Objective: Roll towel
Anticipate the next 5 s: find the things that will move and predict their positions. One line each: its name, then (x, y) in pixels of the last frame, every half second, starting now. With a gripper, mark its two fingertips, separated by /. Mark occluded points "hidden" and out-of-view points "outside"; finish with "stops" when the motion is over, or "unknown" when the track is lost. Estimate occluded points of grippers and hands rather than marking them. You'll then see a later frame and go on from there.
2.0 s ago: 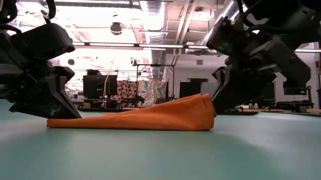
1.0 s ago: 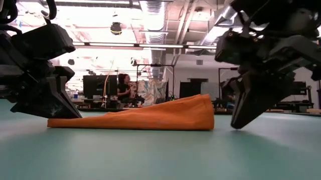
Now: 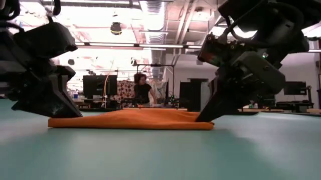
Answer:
orange towel: (134, 120) (130, 120) (135, 121) (140, 121) (140, 122) (139, 122) (137, 122) (138, 122) (153, 120) (158, 114) (153, 111)
left gripper: (80, 118)/(83, 117) (116, 110)/(120, 108) (136, 115)/(139, 114) (138, 121)/(141, 120) (139, 121)/(142, 120) (139, 120)/(142, 119) (138, 120)/(141, 118) (136, 109)/(138, 107) (131, 117)/(136, 116) (124, 117)/(129, 116) (122, 117)/(127, 116)
right gripper: (197, 123)/(195, 121) (194, 124)/(193, 122) (204, 105)/(202, 103) (204, 100)/(195, 95) (196, 111)/(186, 103) (196, 119)/(192, 111) (196, 127)/(199, 118) (198, 126)/(201, 118) (212, 115)/(215, 109) (214, 113)/(217, 108) (205, 111)/(209, 108)

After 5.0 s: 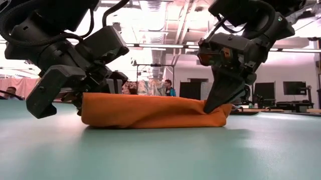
orange towel: (153, 111) (152, 111) (148, 111) (143, 111) (143, 113) (143, 114) (144, 116) (150, 118) (156, 116) (153, 117) (147, 120)
left gripper: (122, 117)/(127, 116) (122, 117)/(127, 116) (121, 116)/(126, 115) (118, 114)/(123, 113) (116, 110)/(120, 108) (114, 107)/(118, 103) (107, 110)/(110, 107) (99, 119)/(102, 118) (100, 120)/(103, 118) (99, 119)/(103, 118) (96, 115)/(100, 112)
right gripper: (205, 111)/(209, 108) (204, 113)/(209, 109) (200, 116)/(205, 113) (194, 119)/(199, 116) (194, 119)/(199, 116) (194, 119)/(199, 116) (194, 119)/(199, 116) (200, 111)/(206, 110) (205, 96)/(210, 97) (197, 102)/(200, 102) (194, 119)/(198, 119)

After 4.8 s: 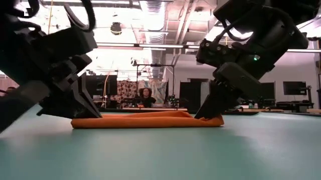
orange towel: (147, 120) (147, 120) (147, 120) (147, 120) (149, 120) (152, 119) (156, 118) (155, 116) (147, 112) (151, 114) (158, 117)
left gripper: (99, 119)/(102, 118) (93, 108)/(96, 104) (82, 112)/(92, 101) (86, 123)/(102, 107) (95, 125)/(102, 113) (97, 124)/(98, 116) (97, 124)/(98, 117) (98, 115)/(100, 110) (103, 95)/(105, 92) (104, 101)/(106, 98) (104, 112)/(107, 109)
right gripper: (194, 119)/(198, 119) (194, 119)/(198, 119) (194, 119)/(198, 119) (194, 119)/(198, 119) (194, 119)/(198, 119) (191, 114)/(195, 114) (186, 107)/(190, 107) (185, 106)/(188, 104) (189, 114)/(188, 110) (191, 116)/(189, 112) (193, 116)/(191, 112)

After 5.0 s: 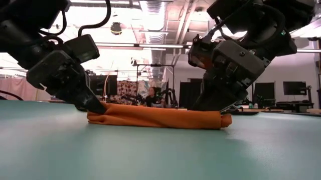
orange towel: (158, 117) (157, 116) (157, 116) (157, 116) (157, 117) (157, 117) (163, 111) (165, 114) (168, 115) (170, 111) (169, 112)
left gripper: (104, 112)/(107, 109) (104, 114)/(106, 111) (104, 115)/(106, 111) (104, 115)/(107, 111) (104, 114)/(107, 111) (105, 113)/(107, 110) (102, 113)/(105, 110) (105, 111)/(108, 107) (113, 110)/(116, 107) (117, 106)/(120, 103) (119, 104)/(122, 101)
right gripper: (193, 116)/(191, 112) (198, 102)/(195, 97) (205, 90)/(200, 86) (208, 94)/(203, 89) (207, 107)/(206, 101) (206, 120)/(208, 114) (212, 104)/(215, 100) (216, 113)/(220, 108) (219, 118)/(223, 113) (219, 109)/(223, 105) (217, 115)/(222, 111)

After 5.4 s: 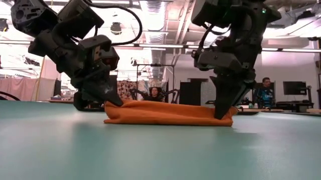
orange towel: (169, 114) (167, 112) (166, 111) (167, 113) (169, 114) (169, 116) (176, 114) (179, 112) (174, 117) (168, 117) (168, 115)
left gripper: (120, 106)/(123, 103) (116, 99)/(119, 96) (114, 95)/(118, 92) (122, 103)/(126, 100) (131, 111)/(134, 108) (124, 117)/(127, 115) (128, 118)/(131, 116) (130, 118)/(133, 116) (124, 114)/(127, 112) (135, 92)/(138, 89) (138, 108)/(141, 105)
right gripper: (217, 119)/(221, 115) (216, 119)/(220, 116) (215, 120)/(220, 116) (215, 120)/(220, 116) (215, 120)/(220, 116) (216, 119)/(220, 117) (211, 96)/(216, 95) (208, 89)/(211, 88) (215, 108)/(215, 106) (212, 113)/(211, 110) (208, 91)/(206, 89)

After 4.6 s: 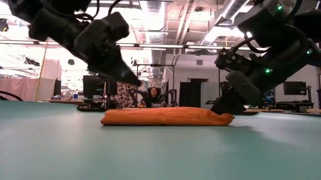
orange towel: (167, 117) (168, 115) (168, 114) (161, 117) (159, 117) (160, 116) (159, 116) (156, 118) (159, 117) (178, 117) (183, 113)
left gripper: (138, 86)/(141, 84) (138, 113)/(141, 111) (137, 120)/(140, 117) (144, 94)/(147, 91) (145, 98)/(148, 95) (145, 112)/(148, 109) (145, 120)/(147, 118) (143, 119)/(146, 117) (135, 115)/(138, 113) (130, 116)/(134, 114) (126, 119)/(131, 117)
right gripper: (211, 114)/(210, 111) (207, 86)/(206, 83) (205, 91)/(200, 88) (200, 114)/(196, 111) (200, 112)/(194, 107) (201, 103)/(193, 96) (199, 110)/(191, 101) (195, 123)/(192, 114) (195, 122)/(196, 114) (218, 118)/(212, 108) (220, 112)/(217, 105)

